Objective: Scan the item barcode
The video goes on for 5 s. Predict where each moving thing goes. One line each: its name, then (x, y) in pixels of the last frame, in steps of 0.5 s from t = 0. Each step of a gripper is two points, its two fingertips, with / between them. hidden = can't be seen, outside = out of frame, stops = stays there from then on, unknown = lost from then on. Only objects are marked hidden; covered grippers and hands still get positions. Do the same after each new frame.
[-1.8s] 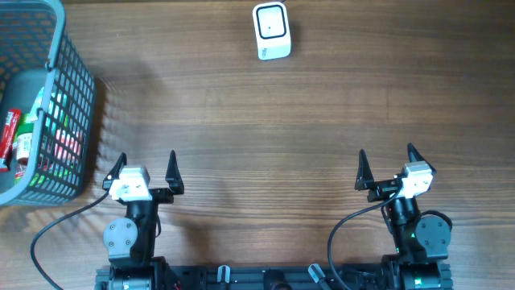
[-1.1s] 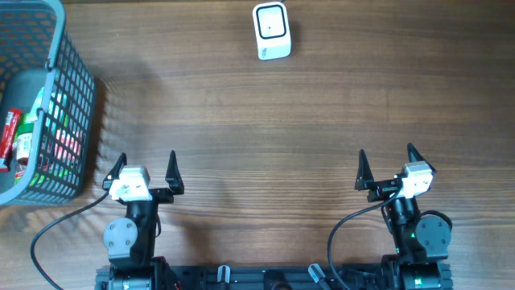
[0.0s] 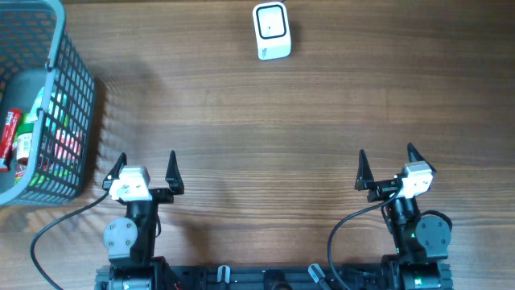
robot's left gripper: (127, 154)/(171, 153) (127, 154)/(171, 153) (127, 154)/(171, 153) (130, 156)/(173, 155) (140, 160)/(180, 157) (120, 95)/(166, 84) (22, 69)/(73, 46) outside outside/(4, 117) (5, 159)/(43, 139) (14, 152)/(48, 134)

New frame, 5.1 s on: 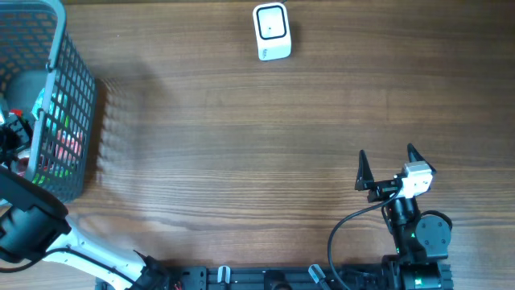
jar with green lid: (25, 143) hidden hidden hidden hidden (123, 91) (170, 105) (238, 128) (271, 145) (282, 154) (287, 157)
robot's left gripper: (15, 150)/(46, 133) (29, 152)/(52, 140) (31, 151)/(51, 141) outside/(15, 118) outside/(2, 70) (78, 78)/(113, 79) (179, 93)/(205, 97) (246, 124)/(268, 124) (262, 145)/(283, 145) (273, 152)/(295, 153) (278, 156)/(300, 159)

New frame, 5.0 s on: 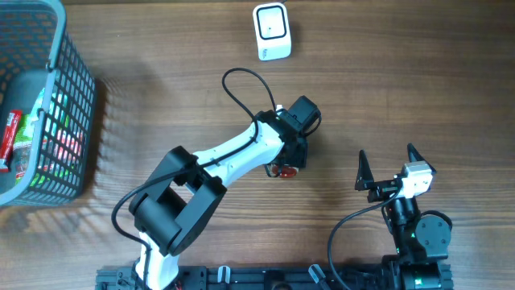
robot's left gripper: (278, 156)/(300, 159) (272, 155)/(308, 159) (271, 120)/(309, 123) (152, 58)/(198, 49) outside outside (5, 125)/(44, 108) (23, 118)/(61, 109) (34, 119)/(66, 112) (30, 116)/(56, 110) (33, 142)/(58, 133)

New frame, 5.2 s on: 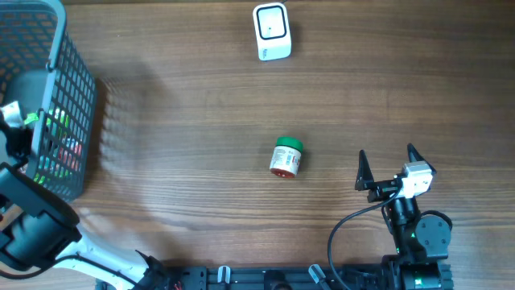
green plastic packet: (43, 144) (42, 145) (41, 145) (39, 145) (38, 145) (29, 135) (32, 109) (123, 99) (198, 98) (230, 120) (259, 139)
light teal pouch: hidden hidden hidden hidden hidden hidden hidden hidden (186, 98) (226, 118) (264, 137)
small pink pack: (69, 151) (69, 151) (69, 151) (69, 151) (68, 150) (64, 141) (62, 132) (61, 137) stops
red stick packet: hidden (9, 140) (9, 140) hidden hidden hidden hidden hidden (10, 161) stops
robot's left gripper: (31, 157)/(56, 145) (16, 166)/(53, 145) (8, 166)/(46, 145) (15, 170)/(51, 149) (18, 171)/(53, 150) (34, 159)/(40, 155) outside (63, 72)/(72, 69) (195, 106)/(202, 106) (244, 136)/(254, 136) (238, 138)/(273, 138)

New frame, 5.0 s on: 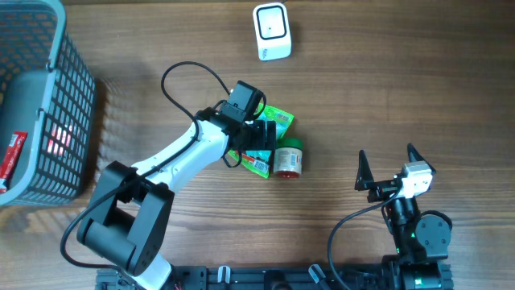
robot's left gripper: (238, 138)/(273, 138) (195, 57)/(238, 54) outside outside/(17, 121) (29, 141)/(63, 124) (43, 147)/(76, 133) (31, 154)/(64, 133) (31, 151)/(63, 130) (42, 148)/(66, 129) (36, 137)/(50, 127) outside

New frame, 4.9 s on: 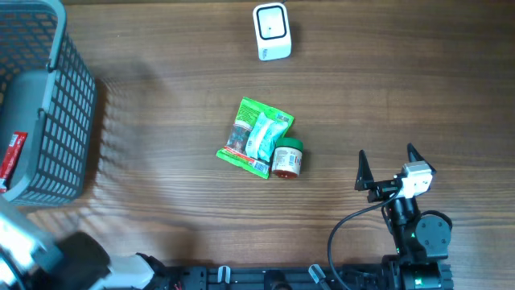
robot's left gripper: outside (88, 85)/(108, 76) (191, 135)/(209, 132) (206, 147)/(238, 145) (102, 48)/(151, 35) outside outside outside/(22, 150) outside/(25, 153) (20, 168)/(34, 156) (28, 154)/(29, 152)

